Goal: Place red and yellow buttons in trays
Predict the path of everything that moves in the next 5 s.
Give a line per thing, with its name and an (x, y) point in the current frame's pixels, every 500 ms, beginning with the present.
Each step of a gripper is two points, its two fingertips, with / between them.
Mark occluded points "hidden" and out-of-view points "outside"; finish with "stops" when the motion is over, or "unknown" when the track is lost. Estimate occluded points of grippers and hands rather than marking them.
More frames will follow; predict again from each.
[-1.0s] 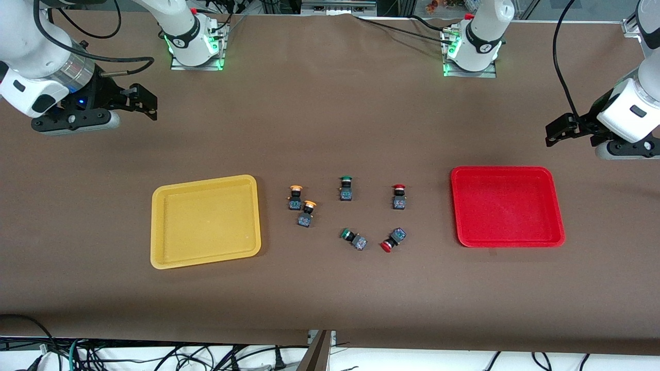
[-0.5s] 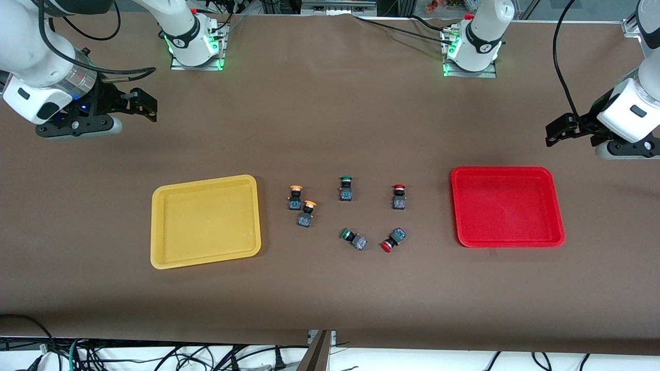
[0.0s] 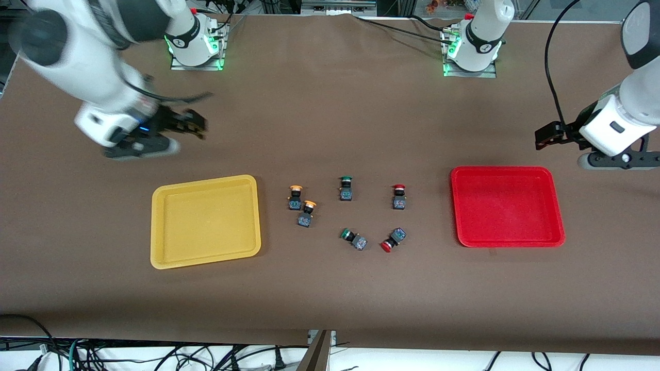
yellow-capped push button: (295, 198) (295, 198) (295, 198) (295, 198) hidden (204, 222) (204, 222) (204, 222) (204, 222) hidden hidden
yellow-capped push button: (306, 214) (306, 214) (306, 214) (306, 214) (306, 214) (306, 214) (306, 214) (306, 214) (306, 214) (262, 218) (226, 216)
robot's left gripper: (538, 146)/(577, 146) (485, 159)/(520, 164) (421, 195)/(450, 202) (387, 195)/(414, 200) (390, 199)/(410, 202) (400, 202)/(412, 204) (478, 206)/(490, 211) (486, 203)/(497, 209) (466, 205)/(490, 223) (401, 221)/(426, 238) (398, 231)/(421, 247)
robot's right gripper: (164, 141)/(200, 137) (256, 187)/(285, 187) (279, 193)/(305, 194) (290, 194)/(302, 195) (251, 201)/(261, 200) (195, 221)/(212, 217) (229, 208)/(257, 210) (292, 201)/(317, 209) (299, 206)/(317, 212) (264, 204)/(274, 205) (222, 212)/(236, 212)

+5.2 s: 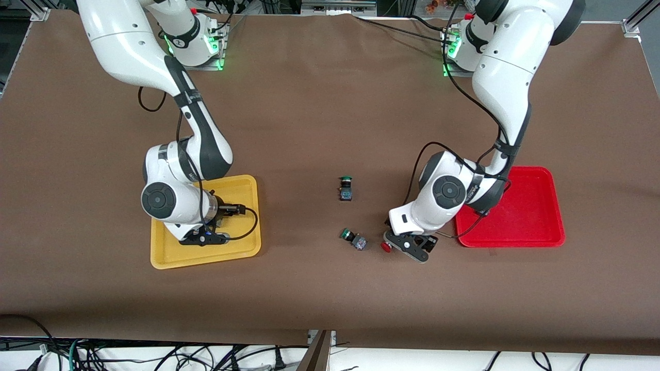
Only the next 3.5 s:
red-capped push button: (393, 240) (393, 240) hidden (515, 214) stops
robot's left gripper: (391, 230)/(416, 246) (384, 231)/(400, 241) (427, 219)/(438, 225) (516, 210)/(526, 218) (517, 202)/(539, 217) (539, 174)/(574, 189) (571, 171)/(615, 175) (561, 155)/(605, 155)
robot's right gripper: (218, 211)/(240, 211) (196, 193)/(227, 191) (158, 167)/(194, 163) (133, 146)/(169, 141) (133, 147)/(169, 141) (124, 144)/(162, 139) stops

